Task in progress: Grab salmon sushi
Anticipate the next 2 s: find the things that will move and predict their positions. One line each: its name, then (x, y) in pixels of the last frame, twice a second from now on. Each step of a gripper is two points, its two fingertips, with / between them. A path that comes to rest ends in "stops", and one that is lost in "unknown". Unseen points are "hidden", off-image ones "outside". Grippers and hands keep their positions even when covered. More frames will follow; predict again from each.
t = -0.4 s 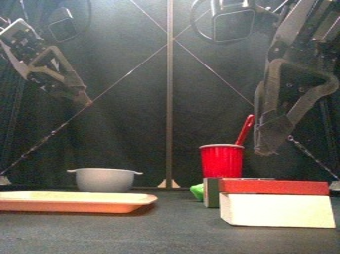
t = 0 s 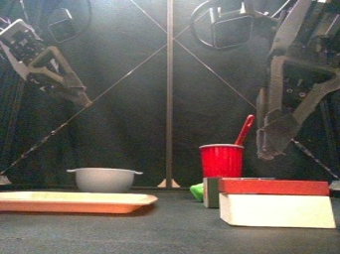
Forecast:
right gripper: (270, 157)/(262, 157) (294, 157)/(272, 169) (305, 200)/(282, 185) (308, 214)/(285, 193) (310, 222)/(286, 198)

